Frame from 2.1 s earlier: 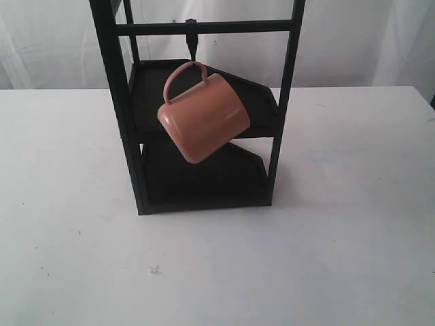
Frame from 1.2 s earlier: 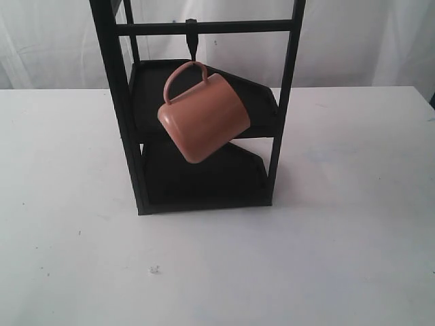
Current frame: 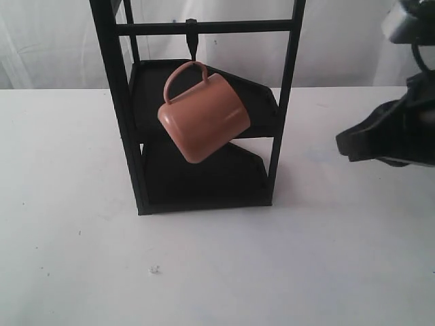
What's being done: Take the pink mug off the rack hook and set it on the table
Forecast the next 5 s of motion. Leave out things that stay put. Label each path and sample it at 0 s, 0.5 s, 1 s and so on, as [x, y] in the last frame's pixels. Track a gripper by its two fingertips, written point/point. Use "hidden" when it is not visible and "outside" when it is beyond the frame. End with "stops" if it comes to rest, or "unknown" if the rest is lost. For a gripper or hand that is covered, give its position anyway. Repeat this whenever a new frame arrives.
pink mug: [203, 115] [203, 115] [203, 115] [203, 115] [203, 115] [203, 115] [195, 116] [191, 116] [193, 116] [204, 123] [251, 158]
robot's right gripper: [339, 143]/[339, 143] [240, 140]/[269, 116] [233, 134]/[265, 109] [230, 145]/[258, 116] [218, 155]/[250, 117] [218, 153]/[251, 114] [207, 125]/[243, 89] [171, 153]/[205, 127] [186, 148]/[198, 140] [190, 143]/[193, 139] [166, 94]/[170, 89]

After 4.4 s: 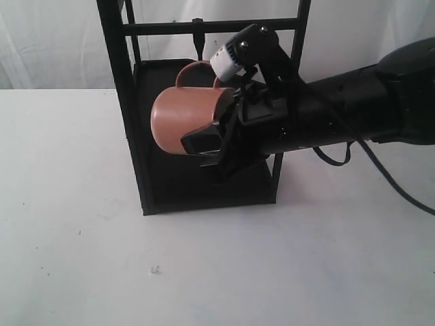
pink mug: [194, 116] [242, 151] [290, 186] [314, 206] [303, 206] [292, 205] [273, 203] [285, 201] [275, 216] [275, 214] [275, 212]
robot's right gripper: [189, 145]/[193, 141] [182, 112]/[186, 108] [183, 189]/[186, 182] [361, 233]/[364, 227] [334, 209]/[339, 205] [281, 217]/[285, 213] [259, 243]/[260, 237] [280, 233]/[281, 228] [254, 251]/[256, 246] [226, 275]/[229, 270] [262, 240]/[265, 235]

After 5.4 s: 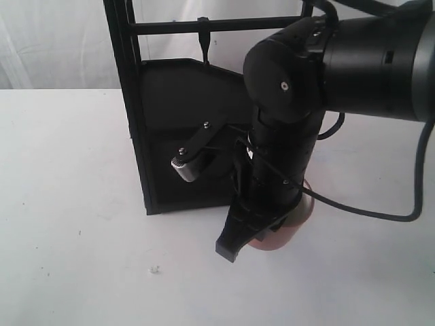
pink mug: [275, 210] [266, 217] [255, 224] [235, 229] stops
robot's right gripper: [257, 235]/[260, 231] [249, 253]/[252, 248] [241, 246]/[243, 242] [224, 233]/[230, 224] [234, 243]/[239, 234] [344, 177]/[344, 176] outside outside stops

